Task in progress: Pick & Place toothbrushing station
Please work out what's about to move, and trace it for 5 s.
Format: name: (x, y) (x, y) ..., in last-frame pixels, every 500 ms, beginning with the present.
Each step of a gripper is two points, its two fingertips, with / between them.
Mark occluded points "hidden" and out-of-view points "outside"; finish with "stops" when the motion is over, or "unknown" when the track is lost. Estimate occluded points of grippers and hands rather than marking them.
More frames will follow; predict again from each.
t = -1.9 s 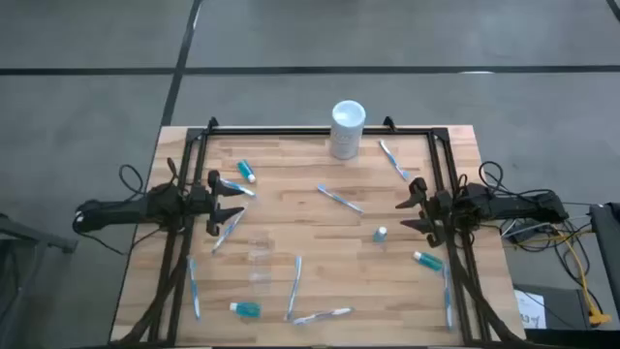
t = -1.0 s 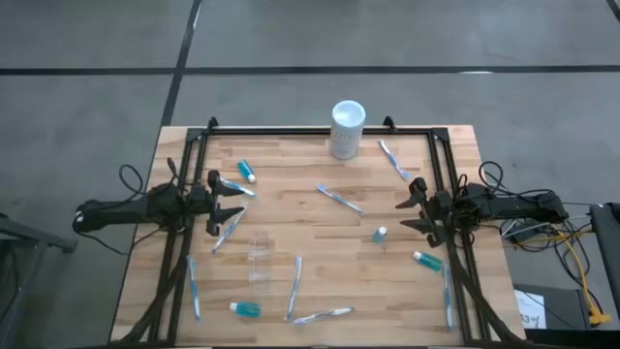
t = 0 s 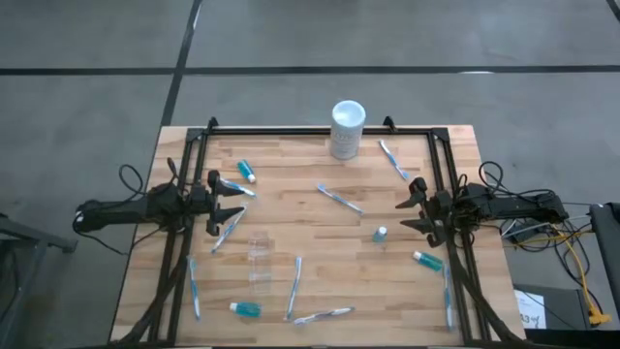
robot's left gripper: (247, 196)/(247, 211) (247, 196)/(247, 211) (247, 196)/(247, 211) (247, 196)/(247, 211) (247, 196)/(247, 211) (247, 196)/(247, 211) (247, 196)/(247, 211) (245, 192)/(245, 208) (241, 191)/(241, 207) (236, 158)/(246, 164) (242, 180)/(254, 182)
robot's right gripper: (400, 222)/(395, 209) (400, 222)/(395, 209) (399, 218)/(395, 205) (409, 210)/(401, 201) stops

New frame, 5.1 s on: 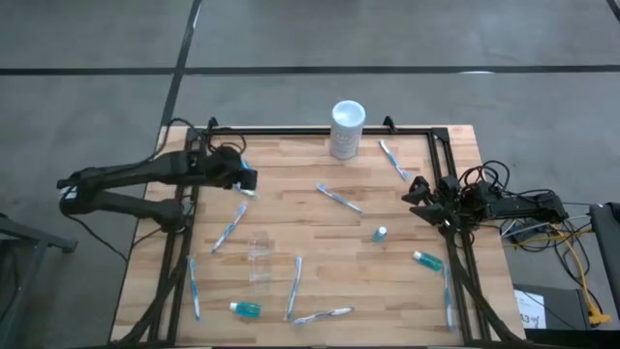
robot's left gripper: (240, 175)/(252, 176) (249, 175)/(249, 190) (248, 176)/(249, 191) (243, 170)/(238, 183) (253, 172)/(246, 183) (251, 170)/(243, 181) (256, 172)/(247, 182) (254, 177)/(247, 184) (252, 179)/(250, 181) (248, 160)/(246, 163) (261, 144)/(262, 147)

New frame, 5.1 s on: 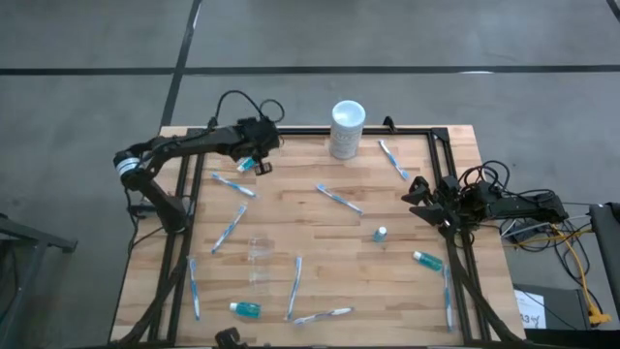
small teal mouthwash bottle: (247, 164) (247, 164) (247, 165) (252, 170) (264, 183) (274, 199) (276, 202) hidden hidden hidden hidden
robot's left gripper: (263, 146)/(264, 148) (251, 149)/(252, 150) (249, 155)/(250, 157) (249, 163)/(251, 164) (263, 179)/(264, 180) (271, 195)/(272, 197) (277, 192)/(277, 195) (273, 202)/(270, 203) (277, 205)/(274, 206) stops

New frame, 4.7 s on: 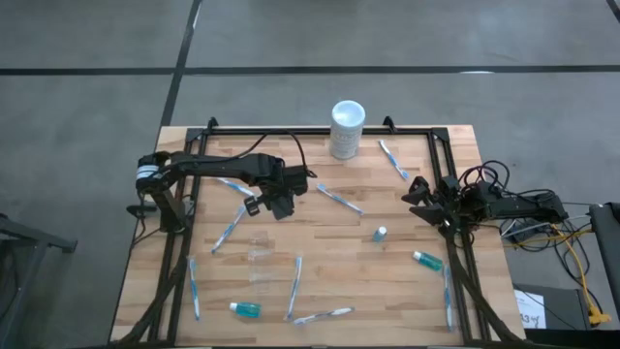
robot's left gripper: (281, 204)/(278, 205) (280, 207)/(277, 208) (274, 210)/(272, 210) (275, 209)/(272, 210) (276, 211)/(271, 211) (277, 210)/(267, 211) (282, 204)/(273, 205) (281, 207)/(272, 208) (282, 209)/(273, 210) stops

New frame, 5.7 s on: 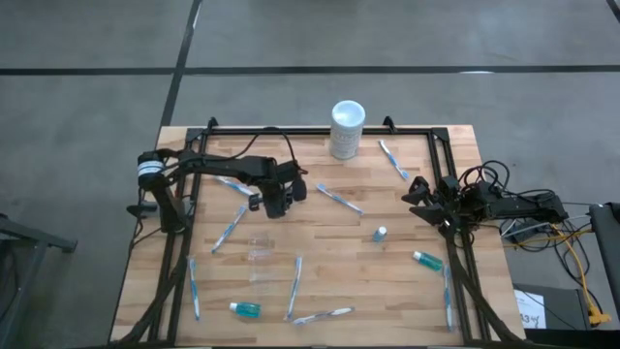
small teal mouthwash bottle: hidden hidden hidden hidden hidden (302, 189) (295, 184) (282, 189) (273, 210) (268, 238) (263, 251)
robot's left gripper: (288, 208)/(282, 209) (290, 207)/(284, 209) (294, 207)/(289, 210) (294, 207)/(288, 210) (297, 201)/(293, 206) (308, 188)/(306, 194) (302, 169)/(303, 176) (286, 180)/(288, 187) (273, 207)/(275, 214) (269, 234)/(270, 241) (263, 245)/(265, 252)

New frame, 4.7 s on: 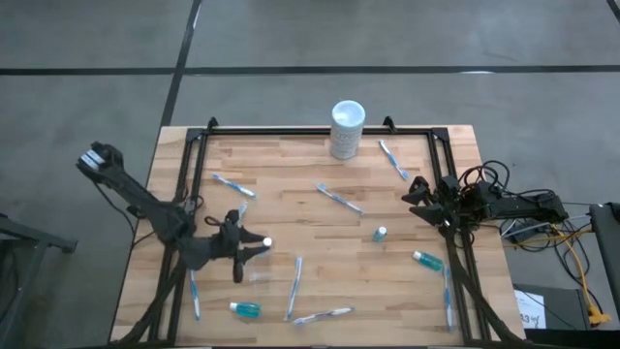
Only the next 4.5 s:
small teal mouthwash bottle: (266, 246) (261, 253) (257, 254) (255, 257) (253, 260) (256, 260) stops
robot's left gripper: (267, 241)/(268, 248) (261, 246)/(263, 253) (257, 247)/(260, 254) (254, 247)/(256, 253) (254, 251)/(256, 258) (253, 250)/(256, 257) (255, 252)/(257, 259) (252, 235)/(254, 243) (244, 227)/(246, 237) (219, 252)/(218, 262)

